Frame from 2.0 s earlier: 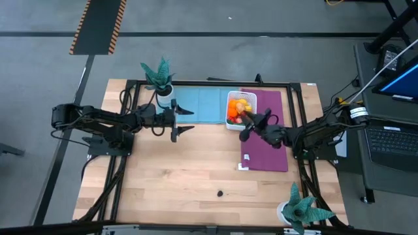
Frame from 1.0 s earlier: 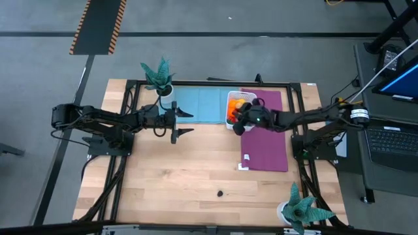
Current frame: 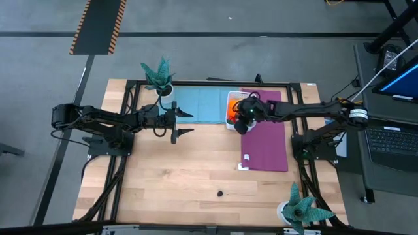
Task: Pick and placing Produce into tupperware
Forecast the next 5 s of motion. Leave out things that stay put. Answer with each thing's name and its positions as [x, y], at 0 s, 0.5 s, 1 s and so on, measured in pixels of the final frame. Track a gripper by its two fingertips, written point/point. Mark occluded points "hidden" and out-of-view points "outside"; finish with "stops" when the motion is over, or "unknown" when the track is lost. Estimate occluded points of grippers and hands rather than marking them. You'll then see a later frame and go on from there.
robot's left gripper: [194, 117]/[194, 129] [194, 117]/[194, 129] [194, 117]/[194, 129] [194, 117]/[194, 129] [193, 119]/[194, 131] [194, 122]/[194, 134] [195, 130]/[193, 142] [196, 134]/[193, 147] stops
robot's right gripper: [235, 116]/[237, 114] [233, 117]/[236, 113] [234, 118]/[237, 113] [231, 120]/[235, 113] [229, 138]/[229, 128] [224, 146]/[223, 137] [229, 170]/[227, 159] [231, 183]/[228, 172] [228, 189]/[224, 179] [226, 199]/[222, 190] [223, 200]/[219, 191]

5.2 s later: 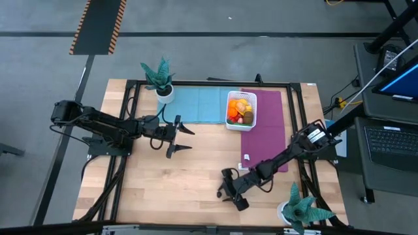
small dark berry: [219, 195] [219, 194] [219, 194] [217, 193] [212, 186] [211, 171] [221, 148] [231, 135] [238, 123] [240, 115] [239, 112]
robot's left gripper: [195, 135]/[193, 148] [195, 135]/[193, 148] [195, 135]/[193, 148] [195, 135]/[193, 148] [195, 135]/[193, 148] [195, 137]/[192, 150] [196, 130]/[194, 143] [192, 127]/[191, 139] stops
robot's right gripper: [222, 200]/[218, 190] [220, 196]/[216, 186] [219, 197]/[215, 187] [217, 195]/[215, 190] [212, 191]/[211, 187] [205, 177]/[204, 173] [218, 151]/[219, 147] [228, 136]/[230, 132] [234, 122]/[237, 120] [234, 114]/[237, 112] [237, 110]/[240, 108]

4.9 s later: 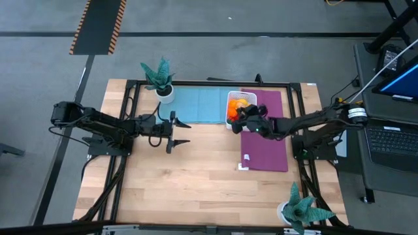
robot's left gripper: [192, 128]/[191, 141] [192, 128]/[191, 140] [192, 128]/[191, 140] [192, 128]/[191, 140] [192, 126]/[191, 139] [180, 124]/[179, 137] [171, 126]/[170, 139] [169, 121]/[170, 134] [167, 120]/[167, 133] stops
robot's right gripper: [236, 110]/[239, 108] [237, 111]/[239, 109] [237, 114]/[240, 112] [235, 115]/[240, 112] [228, 118]/[234, 110] [227, 122]/[233, 113] [223, 133]/[228, 123] [235, 142]/[237, 129] [246, 143]/[247, 130] [253, 142]/[253, 130] [252, 141]/[254, 128]

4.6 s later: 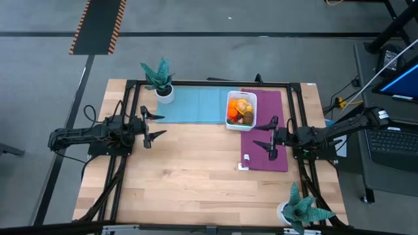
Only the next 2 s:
robot's right gripper: [253, 141]/[254, 129] [252, 141]/[254, 128] [261, 130]/[263, 119] [266, 129]/[267, 117] [267, 128]/[268, 117]

